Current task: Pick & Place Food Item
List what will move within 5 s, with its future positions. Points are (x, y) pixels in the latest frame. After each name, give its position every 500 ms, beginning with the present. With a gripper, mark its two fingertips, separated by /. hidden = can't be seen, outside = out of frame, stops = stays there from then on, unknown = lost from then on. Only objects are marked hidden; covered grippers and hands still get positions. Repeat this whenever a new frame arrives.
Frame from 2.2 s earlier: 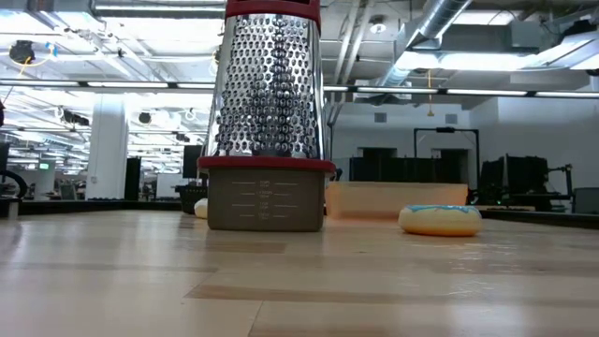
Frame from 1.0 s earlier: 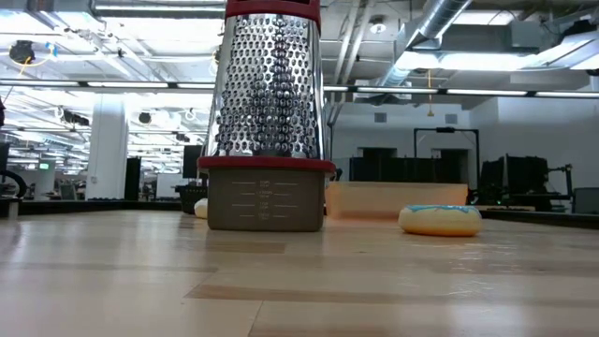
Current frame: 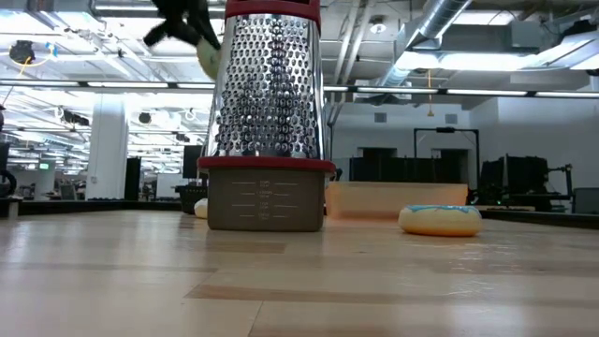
green frosted donut: (212, 58) (198, 138) (202, 166) (203, 183) (203, 195) stops
robot's left gripper: (213, 56)/(218, 52) (208, 130)/(211, 127) (213, 157)/(214, 156) (215, 176)/(216, 176) (223, 175)/(224, 174) (224, 175)/(225, 174) (222, 175)/(224, 174) (221, 175)/(223, 175) (209, 173)/(212, 175) (219, 132)/(224, 130) (191, 130)/(203, 121)

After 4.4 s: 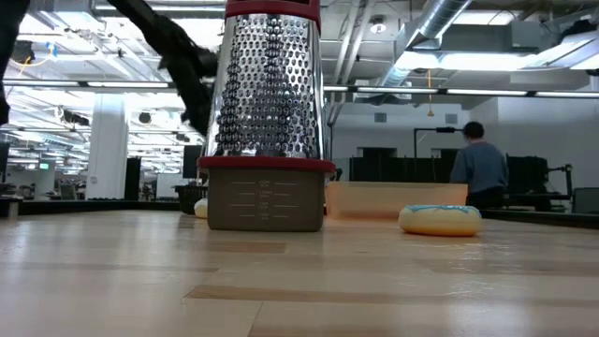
white frosted donut: (214, 209) (214, 209) (214, 209) (214, 209) (214, 209) (214, 209) (214, 209) hidden hidden (204, 146) (197, 152)
robot's left gripper: (215, 143)/(220, 143) (197, 127)/(205, 119) (178, 157)/(195, 146) (177, 188)/(201, 173) (188, 208)/(213, 192) (194, 214)/(217, 200) (201, 210)/(216, 200) (213, 199)/(224, 190) (207, 169)/(216, 162) (199, 135)/(206, 129) (201, 127)/(205, 128)

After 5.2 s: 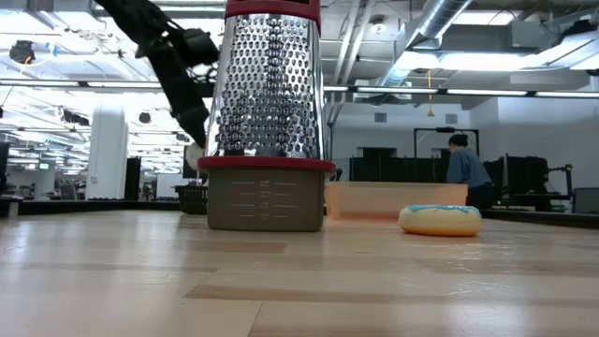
white frosted donut: (198, 157) (202, 174) (205, 181) (206, 183) stops
robot's left gripper: (203, 144)/(205, 146) (209, 167)/(210, 170) (215, 170)/(215, 173) (210, 172)/(211, 175) (212, 170)/(214, 173) (214, 169)/(216, 172) (212, 168)/(215, 172) (207, 118)/(213, 117) (202, 51)/(207, 39) (210, 16)/outside (212, 11)/outside
robot's right gripper: outside outside outside outside outside outside outside outside/(382, 2) (429, 102)/(458, 114) (460, 172)/(499, 180) (449, 195)/(488, 206)

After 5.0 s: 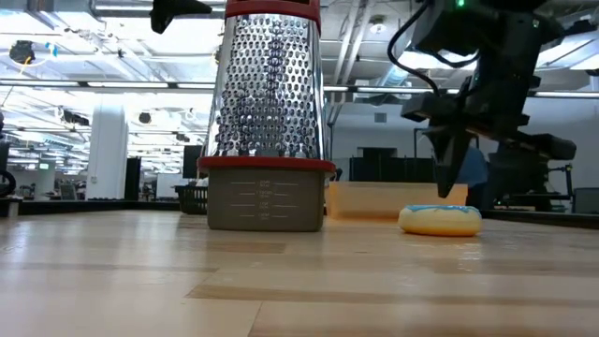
blue frosted donut: (440, 220) (440, 220) (440, 220) (440, 220) (428, 199) (374, 93) (341, 23) hidden hidden hidden hidden
robot's left gripper: (212, 11)/outside (212, 9)/outside (212, 9)/outside (211, 4)/outside (211, 3)/outside outside outside outside outside outside outside
robot's right gripper: (449, 195)/(488, 206) (439, 200)/(474, 211) (444, 207)/(476, 216) (441, 221)/(473, 229) (434, 205)/(455, 212) (375, 95)/(388, 106) (339, 5)/(348, 16) outside/(331, 1) outside outside outside

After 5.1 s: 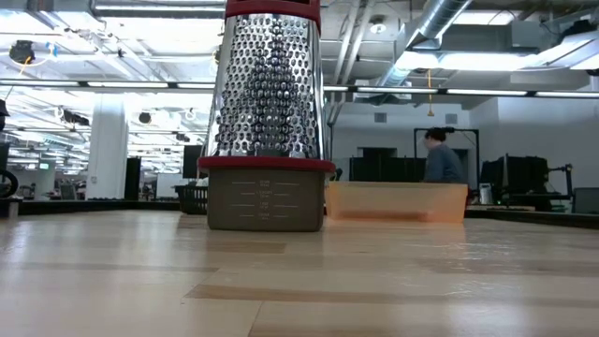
blue frosted donut: hidden hidden hidden (216, 80) (203, 144) (203, 170) (205, 177) (207, 183) stops
robot's left gripper: outside outside (266, 14)/(271, 8) (220, 73)/(223, 69) (209, 142)/(211, 136) (209, 163)/(211, 159) (207, 166)/(209, 160) (205, 164)/(208, 158) (200, 129)/(200, 122) (204, 28)/(202, 20) (169, 38)/(166, 30)

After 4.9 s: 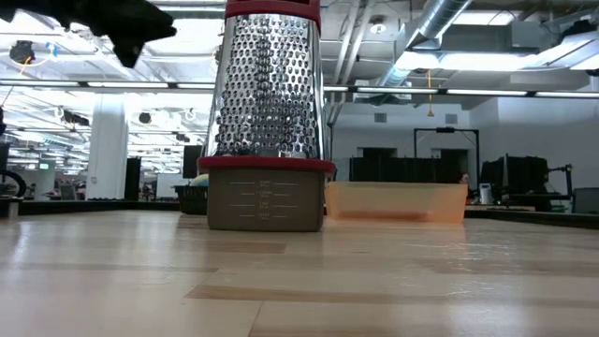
robot's left gripper: (179, 33)/(177, 25) (149, 50)/(145, 41) (155, 79)/(150, 71) (157, 83)/(153, 75) (158, 88)/(154, 80) stops
robot's right gripper: outside outside outside outside outside outside/(445, 17) (485, 44)/(471, 61) (500, 70)/(485, 83) (496, 71)/(481, 83) (490, 73)/(479, 91) (490, 73)/(479, 91)

